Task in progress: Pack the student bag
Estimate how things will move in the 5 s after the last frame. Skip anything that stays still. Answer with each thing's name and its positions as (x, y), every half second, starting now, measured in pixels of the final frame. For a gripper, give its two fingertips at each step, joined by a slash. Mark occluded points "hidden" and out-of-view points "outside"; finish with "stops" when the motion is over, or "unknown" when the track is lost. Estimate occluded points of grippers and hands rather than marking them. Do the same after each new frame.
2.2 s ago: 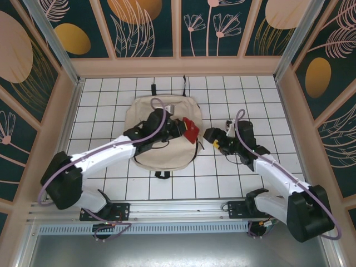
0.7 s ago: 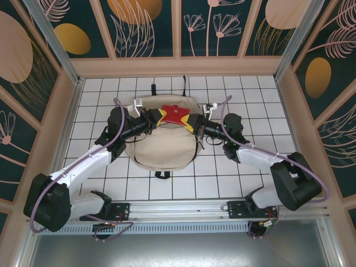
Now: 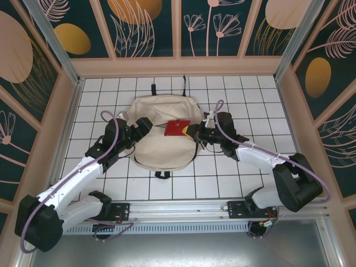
red wallet: (177, 128) (175, 133) (173, 130) (170, 127) (167, 126) (166, 126) (166, 126) (167, 124) (169, 122) stops
robot's left gripper: (139, 132)/(150, 122) (135, 137)/(147, 127) (137, 137)/(150, 128) (139, 138)/(151, 129) (140, 134)/(153, 127) (146, 134)/(157, 127) (162, 138)/(167, 135) (167, 133)/(169, 131) (170, 128)/(170, 128) (154, 128)/(154, 127) (142, 136)/(143, 135)
robot's right gripper: (184, 131)/(184, 131) (182, 137)/(182, 137) (178, 131)/(178, 132) (176, 131)/(176, 132) (169, 127)/(171, 130) (178, 129)/(184, 136) (178, 115)/(186, 118) (183, 117)/(191, 120) (188, 122)/(192, 123) (177, 129)/(177, 129) (168, 128)/(168, 128)

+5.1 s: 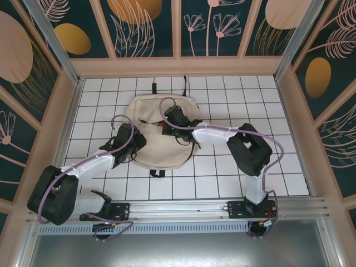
red wallet: (167, 120) hidden hidden hidden (169, 115) (186, 123) (195, 128) hidden hidden hidden hidden
beige backpack: (162, 131) (163, 128) (163, 127) (163, 127) (164, 126) (179, 135) (187, 140) stops
robot's left gripper: (142, 139)/(143, 138) (142, 141)/(144, 140) (144, 142)/(147, 140) (139, 132)/(149, 127) (133, 133)/(146, 126) (134, 132)/(148, 124) (133, 138)/(147, 130) (126, 143)/(140, 133) stops
robot's right gripper: (168, 126)/(168, 126) (166, 119)/(169, 120) (163, 120)/(167, 120) (187, 131)/(196, 135) (191, 143)/(194, 144) (216, 145)/(217, 145) (210, 129)/(223, 132) (165, 135)/(175, 129) (170, 138)/(176, 132) (171, 139)/(177, 132) (176, 130)/(176, 130)

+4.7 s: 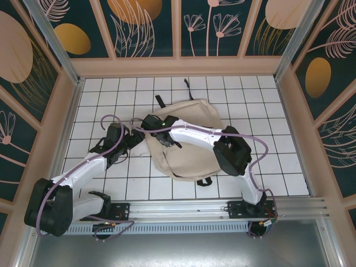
robot's left gripper: (126, 144)/(140, 134) (128, 143)/(142, 133) (149, 139)/(157, 133) (162, 139)/(166, 135) (166, 138)/(168, 136) (166, 135)/(166, 135) (165, 135)/(165, 135) stops
robot's right gripper: (173, 136)/(176, 133) (178, 129)/(178, 129) (176, 129)/(176, 129) (172, 130)/(172, 130) (171, 132)/(171, 131) (183, 125)/(183, 125) (196, 121)/(198, 121) (174, 130)/(182, 130) (175, 130)/(179, 130) (182, 126)/(182, 126) (200, 123)/(200, 123)

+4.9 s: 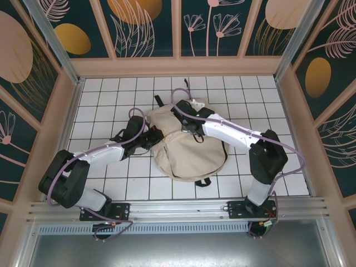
beige backpack: (187, 140) (187, 140) (184, 139) (181, 137) (179, 132) (177, 129) stops
robot's left gripper: (163, 135)/(163, 135) (162, 136)/(162, 136) (162, 136)/(162, 136) (154, 126)/(154, 126) (154, 117)/(154, 117) (137, 103)/(150, 95) (95, 120)/(114, 108) (80, 140)/(98, 127) (83, 135)/(103, 127) (92, 127)/(113, 123) (90, 124)/(110, 119)
robot's right gripper: (195, 124)/(196, 124) (213, 122)/(213, 122) (214, 123)/(214, 123) (206, 121)/(206, 121) (201, 117)/(201, 117) (202, 98)/(215, 103) (244, 98)/(264, 108) (254, 118)/(273, 128) (247, 119)/(266, 125) (243, 119)/(262, 123) (243, 119)/(262, 123)

